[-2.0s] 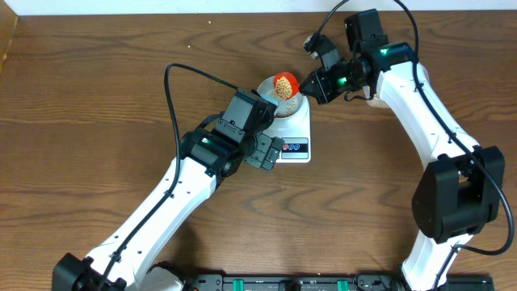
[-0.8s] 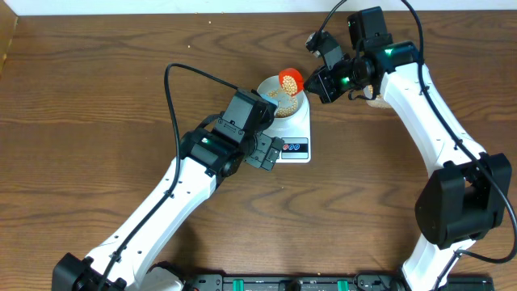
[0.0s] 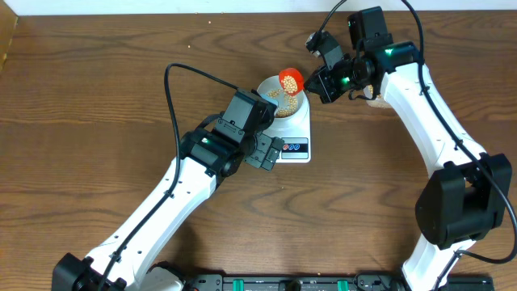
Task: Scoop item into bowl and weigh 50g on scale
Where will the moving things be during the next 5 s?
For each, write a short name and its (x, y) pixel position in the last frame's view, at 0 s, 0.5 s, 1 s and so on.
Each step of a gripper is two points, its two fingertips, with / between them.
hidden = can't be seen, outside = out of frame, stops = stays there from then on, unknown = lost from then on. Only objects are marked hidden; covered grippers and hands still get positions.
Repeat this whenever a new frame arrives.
red measuring scoop: (293, 82) (294, 81) (293, 81) (291, 82) (288, 83) (286, 84) (285, 83) (285, 82) (288, 67) (393, 49) (397, 66)
robot's right gripper: (306, 86)/(306, 86) (306, 86)/(306, 86) (307, 86)/(307, 86) (304, 87)/(304, 87) (301, 89)/(301, 89) (300, 89)/(300, 89) (300, 87)/(300, 87) (301, 87)/(301, 87) (305, 72)/(305, 72) (401, 60)/(401, 60) (416, 81)/(416, 81)

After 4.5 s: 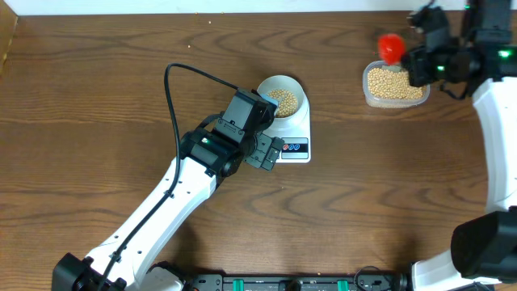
red measuring scoop: (393, 49) (397, 66) (402, 83) (404, 82) (407, 81) (410, 77) (397, 66) (350, 70) (310, 81) (295, 89) (289, 89)
robot's right gripper: (401, 60)/(401, 60) (416, 81)/(416, 81) (405, 90)/(405, 90) (400, 92)/(400, 92) (416, 91)/(416, 91) (427, 84)/(427, 84) (419, 74)/(419, 74) (365, 77)/(365, 77) (327, 87)/(327, 87) (306, 91)/(306, 91) (298, 91)/(298, 91)

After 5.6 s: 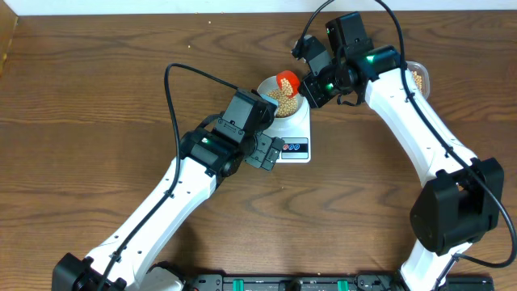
red measuring scoop: (289, 84) (289, 84) (289, 85) (287, 86) (284, 87) (284, 88) (284, 88) (284, 88) (282, 89) (301, 73) (320, 58)
robot's right gripper: (300, 90)/(300, 90) (300, 90)/(300, 90) (300, 90)/(300, 90) (296, 92)/(296, 92) (295, 93)/(295, 93) (295, 93)/(295, 93) (295, 94)/(295, 94) (296, 94)/(296, 94) (296, 94)/(296, 94) (297, 91)/(297, 91) (307, 80)/(307, 80)

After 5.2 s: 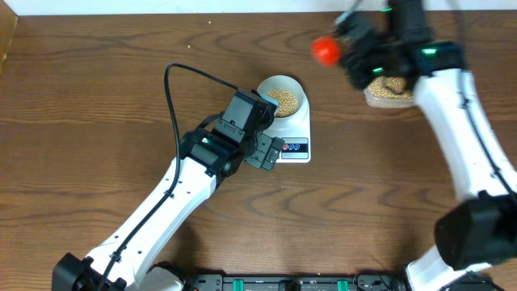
red measuring scoop: (327, 52) (374, 70) (404, 82) (401, 80) (401, 78) (389, 71) (342, 67) (312, 78) (301, 86) (289, 90) (283, 90)
robot's right gripper: (343, 61)/(343, 61) (419, 74)/(419, 74) (409, 90)/(409, 90) (399, 87)/(399, 87) (419, 84)/(419, 84) (409, 75)/(409, 75) (355, 74)/(355, 74) (325, 85)/(325, 85) (313, 91)/(313, 91) (300, 96)/(300, 96) (296, 94)/(296, 94)

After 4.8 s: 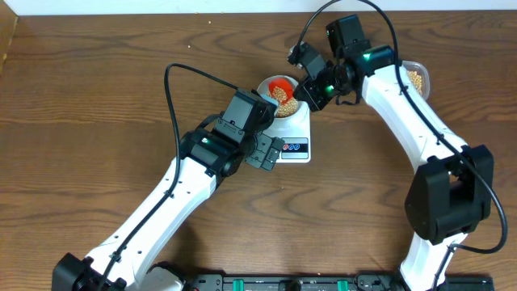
red measuring scoop: (283, 91) (283, 88) (283, 88) (283, 88) (282, 88) (282, 88) (305, 79) (333, 68) (372, 60) (408, 70) (402, 76)
robot's right gripper: (295, 95)/(295, 95) (295, 93)/(295, 93) (295, 93)/(295, 93) (295, 93)/(295, 93) (295, 93)/(295, 93) (296, 93)/(296, 93) (295, 93)/(295, 93) (319, 77)/(319, 77) (398, 68)/(398, 68) (429, 79)/(429, 79) (405, 82)/(405, 82)

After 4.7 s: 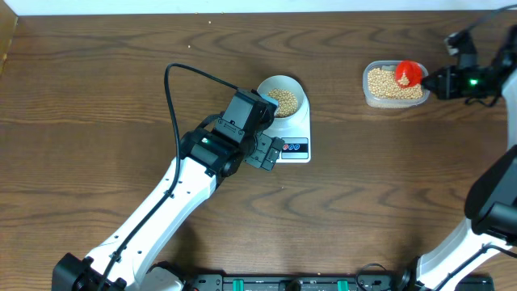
red measuring scoop: (410, 74) (396, 78) (358, 71) (319, 65) (291, 69) (288, 83) (290, 90) (286, 95) (279, 99) (277, 99) (285, 91)
robot's right gripper: (422, 82)/(422, 82) (402, 83)/(402, 83) (410, 69)/(410, 69) (344, 58)/(344, 58) (302, 77)/(302, 77) (301, 89)/(301, 89) (302, 94)/(302, 94) (298, 98)/(298, 98) (290, 103)/(290, 103) (288, 104)/(288, 104) (300, 94)/(300, 94)

